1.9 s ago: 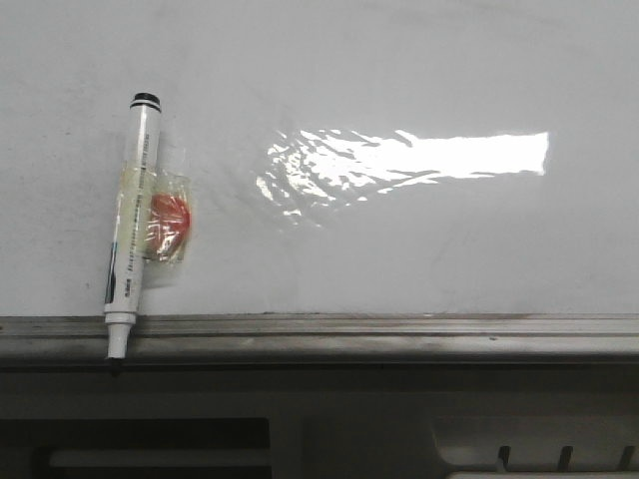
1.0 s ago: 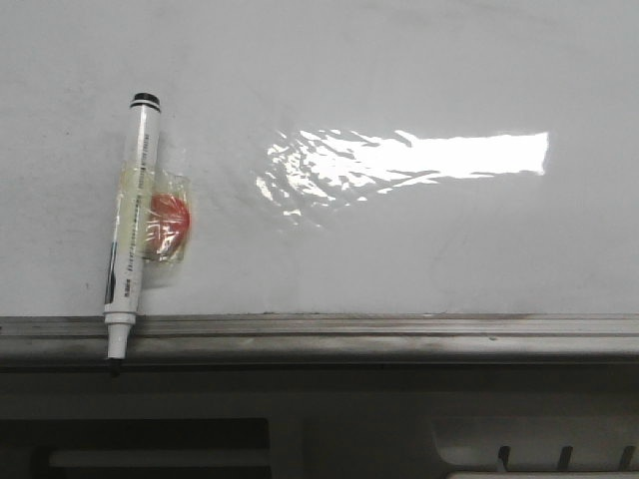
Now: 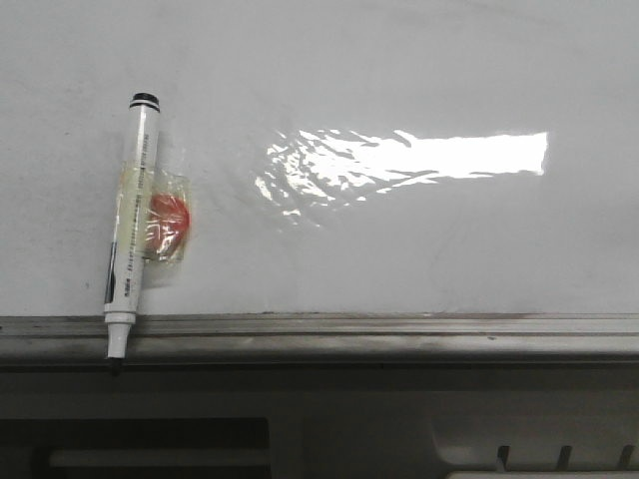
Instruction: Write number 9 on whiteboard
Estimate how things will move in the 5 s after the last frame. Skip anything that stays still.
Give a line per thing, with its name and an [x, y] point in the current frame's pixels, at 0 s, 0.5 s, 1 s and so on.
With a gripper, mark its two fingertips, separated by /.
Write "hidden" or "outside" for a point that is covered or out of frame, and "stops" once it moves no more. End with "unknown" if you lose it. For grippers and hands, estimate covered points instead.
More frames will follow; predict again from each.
white marker with taped red magnet: [137, 224] [131, 227] [126, 231] [146, 181] [184, 95] [232, 143] [245, 152] [284, 135] [484, 42] [481, 0] [412, 4]
left gripper: outside outside [138, 292]/[112, 284] [157, 259]/[132, 250] [189, 203]/[165, 193] [221, 300]/[198, 256] [229, 325]/[205, 274] [137, 176]/[88, 169] outside outside outside
right gripper: outside outside outside outside outside outside [80, 70]/[349, 55] [143, 41]/[287, 35] outside outside outside

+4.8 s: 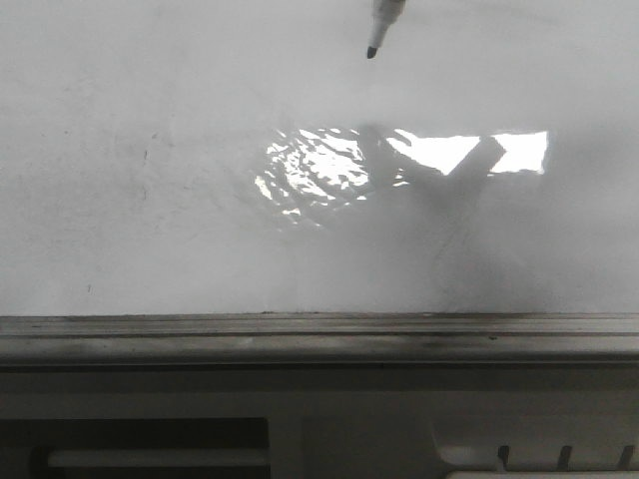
white marker with taped red magnet: [414, 0] [408, 10] [401, 20] [441, 67] [480, 114] [473, 94] [399, 0] [337, 2] [238, 9] [201, 14] [195, 58]
left gripper: outside outside outside outside outside outside outside [209, 19]/[173, 34] [257, 40]/[223, 69] [265, 67]/[213, 74] [254, 114]/[205, 117]

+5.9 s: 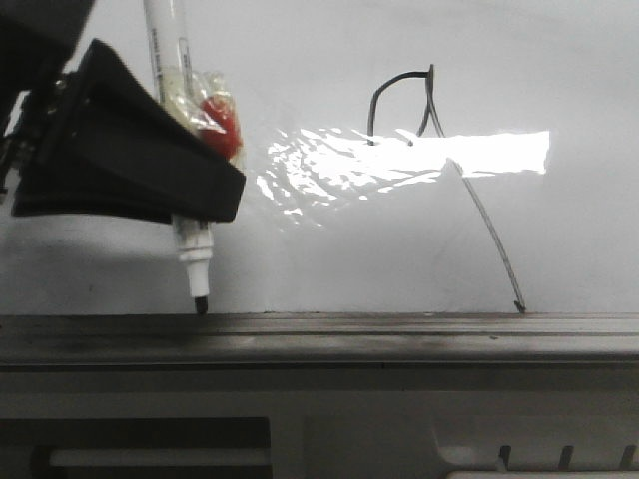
white marker with taped red magnet: [186, 138] [205, 132] [280, 102] [206, 6] [91, 46] [233, 107] [268, 66] [290, 82] stops
left gripper: [234, 198]/[192, 195] [244, 181]/[208, 182] [312, 150]/[277, 155] [246, 34]/[202, 38] [126, 108]/[79, 98] [264, 160]/[226, 159] [301, 108]/[260, 115] [320, 91]/[253, 113] [319, 75]/[211, 110] outside outside

